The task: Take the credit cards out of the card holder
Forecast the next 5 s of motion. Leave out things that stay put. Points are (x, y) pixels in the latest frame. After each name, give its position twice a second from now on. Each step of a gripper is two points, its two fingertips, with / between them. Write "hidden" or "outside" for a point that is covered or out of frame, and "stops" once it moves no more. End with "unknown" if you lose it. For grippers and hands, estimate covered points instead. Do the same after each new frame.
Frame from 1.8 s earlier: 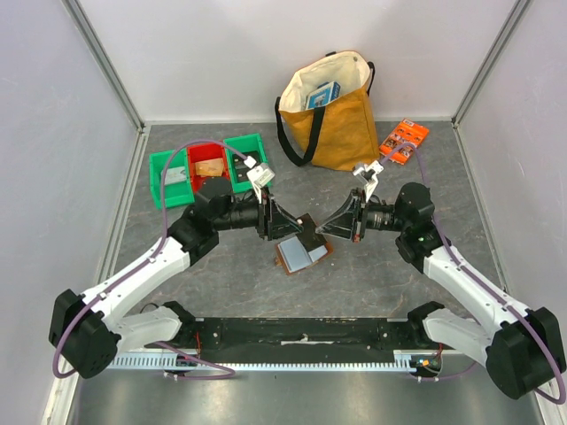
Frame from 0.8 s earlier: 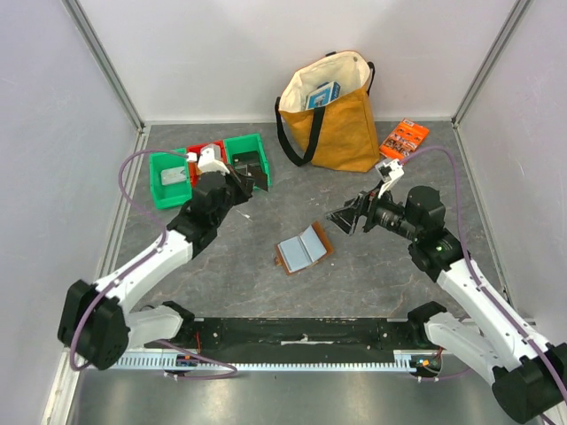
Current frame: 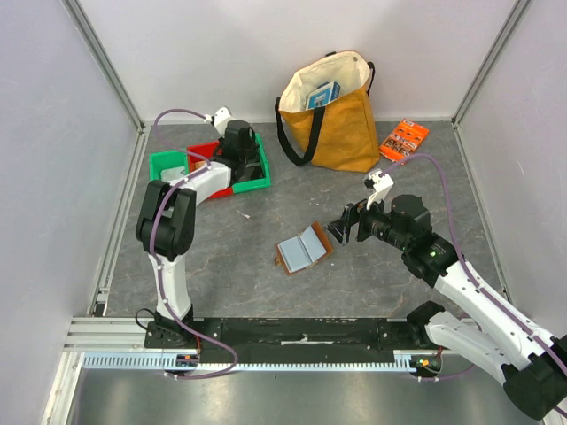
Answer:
robot's left gripper: (250, 141)/(250, 141) (245, 150)/(253, 145) (234, 144)/(252, 136) (273, 207)/(293, 207) (265, 246)/(281, 246) (266, 266)/(272, 266) stops
robot's right gripper: (325, 224)/(346, 212) (326, 227)/(347, 215) (324, 236)/(345, 225) (310, 249)/(328, 236) (294, 258)/(309, 245) (289, 261)/(304, 248) (289, 263)/(302, 252) (299, 253)/(304, 249) (317, 241)/(331, 234) (287, 250)/(302, 237) (285, 256)/(300, 244)

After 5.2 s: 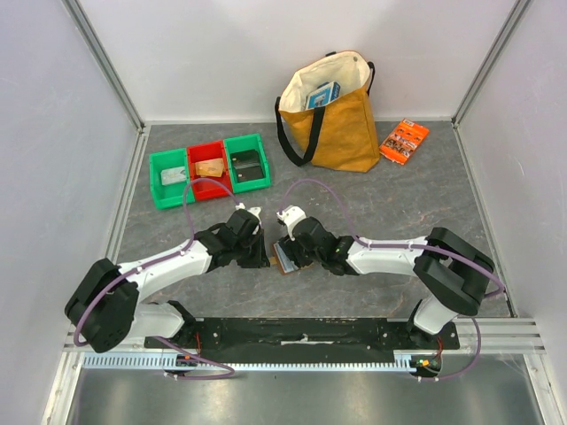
robot's left gripper: (268, 264)/(268, 264) (267, 264)/(267, 264) (267, 264)/(267, 264) (266, 265)/(266, 265) (265, 265)/(265, 265) (263, 267)/(263, 267) (261, 269)/(261, 269) (261, 269)/(261, 269) (257, 268)/(257, 268) (253, 238)/(269, 236) (280, 238)/(290, 236)
robot's right gripper: (289, 256)/(302, 245) (295, 250)/(305, 243) (283, 258)/(297, 246) (284, 257)/(294, 249) (288, 252)/(292, 249) (291, 244)/(296, 241) (295, 236)/(305, 231) (298, 237)/(310, 230) (298, 236)/(302, 233) (301, 243)/(305, 241) (303, 244)/(306, 242)

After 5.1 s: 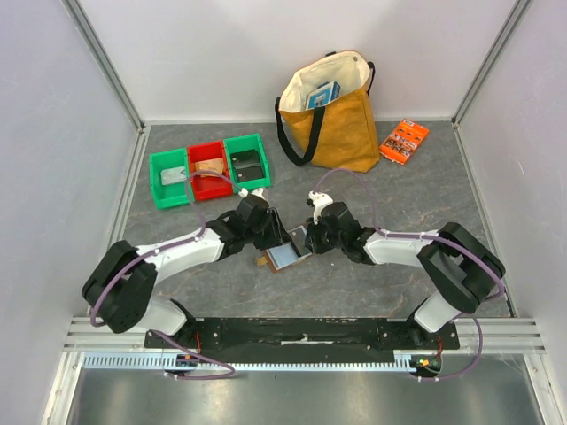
black credit card: (300, 242) (301, 242) (301, 242) (301, 241) (301, 241) (295, 244) (289, 247) (289, 248) (290, 247) (285, 250) (277, 254)
robot's left gripper: (282, 242)/(291, 239) (288, 243)/(295, 240) (290, 242)/(297, 239) (292, 243)/(295, 241) (293, 243)/(293, 243) (287, 244)/(287, 244) (281, 249)/(281, 249) (280, 251)/(283, 249) (284, 247)/(285, 247) (278, 250)/(278, 250) (270, 251)/(270, 251)

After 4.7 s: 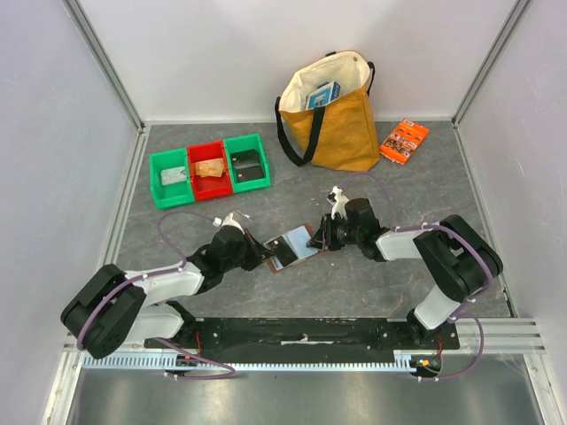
black credit card: (282, 251) (274, 255) (275, 254) (276, 256) (276, 256) (276, 256) (273, 258) (272, 248) (270, 235) (274, 226) (284, 223)
robot's left gripper: (274, 253)/(274, 253) (269, 248)/(269, 248) (269, 251)/(269, 251) (267, 252)/(267, 252) (268, 254)/(274, 252) (263, 256)/(272, 253) (264, 258)/(272, 255) (267, 255)/(267, 255) (263, 239)/(263, 239) (263, 226)/(263, 226) (259, 229)/(266, 222)
robot's right gripper: (308, 244)/(311, 244) (300, 234)/(311, 233) (279, 258)/(290, 255) (279, 257)/(291, 250) (281, 260)/(290, 257) (280, 252)/(286, 251) (277, 254)/(281, 253) (277, 253)/(282, 252) (276, 239)/(288, 238) (275, 229)/(279, 231) (292, 223)/(292, 223)

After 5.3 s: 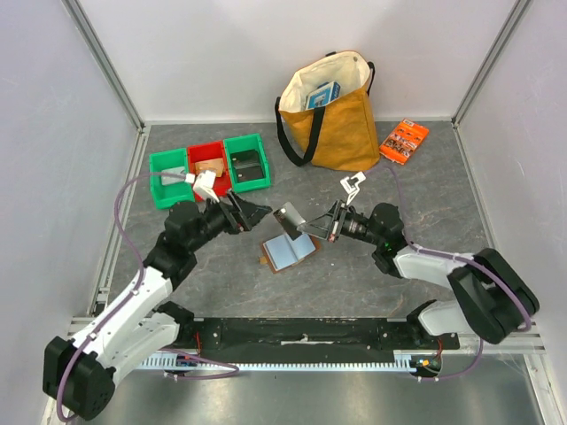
black credit card: (290, 220) (293, 229) (294, 237) (280, 214) (253, 168) (244, 155) (249, 167) stops
robot's left gripper: (255, 210)/(270, 208) (274, 220)/(283, 229) (282, 235)/(282, 235) (270, 212)/(270, 212) (236, 163)/(236, 163) (241, 146)/(241, 146) (244, 154)/(248, 151) (229, 139)/(247, 131) (249, 212)/(269, 211) (246, 188)/(259, 184) (253, 146)/(258, 144)
robot's right gripper: (298, 227)/(298, 227) (301, 239)/(301, 239) (302, 244)/(302, 244) (303, 239)/(311, 229) (312, 239)/(327, 227) (316, 242)/(333, 230) (318, 243)/(336, 230) (319, 246)/(337, 236) (302, 252)/(318, 240) stops

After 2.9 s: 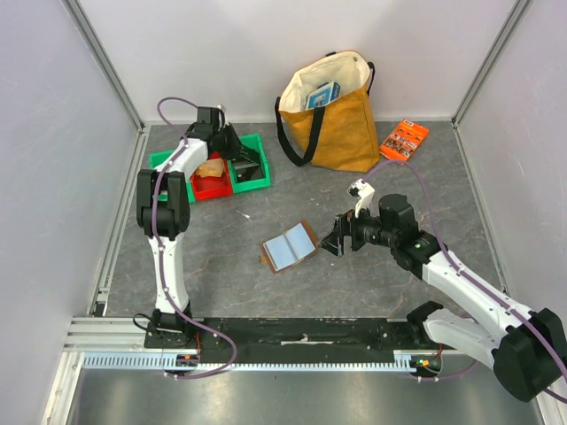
robot's left gripper: (246, 154)/(247, 153) (231, 142)/(248, 134) (249, 194)/(269, 192) (246, 209)/(260, 205) (253, 145)/(258, 143) (237, 159)/(241, 157) (246, 151)/(263, 145) (248, 235)/(265, 231) (254, 256)/(267, 253) (259, 262)/(260, 262) (259, 262)/(259, 262)
robot's right gripper: (318, 243)/(335, 231) (319, 246)/(337, 235) (307, 249)/(324, 238) (294, 253)/(311, 241) (297, 251)/(313, 239) (298, 251)/(314, 240) (298, 253)/(314, 240) (285, 257)/(299, 242) (279, 265)/(292, 252) (275, 264)/(286, 254) (280, 259)/(285, 255)

